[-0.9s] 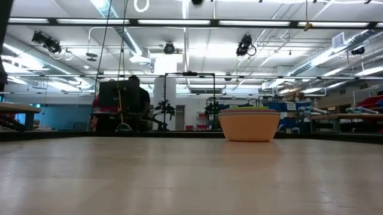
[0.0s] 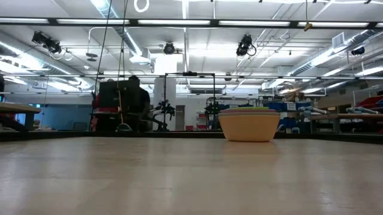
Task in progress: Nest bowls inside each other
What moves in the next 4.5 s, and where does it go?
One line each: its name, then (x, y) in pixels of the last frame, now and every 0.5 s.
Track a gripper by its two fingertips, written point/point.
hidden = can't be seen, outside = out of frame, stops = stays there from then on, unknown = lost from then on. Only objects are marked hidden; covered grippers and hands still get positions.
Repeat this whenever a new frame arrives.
robot's left gripper: outside outside outside (89, 10)/(83, 3) (102, 52)/(97, 48) (104, 58)/(100, 54) stops
robot's right gripper: outside outside outside outside (306, 32)/(297, 41) (289, 60)/(286, 66) stops

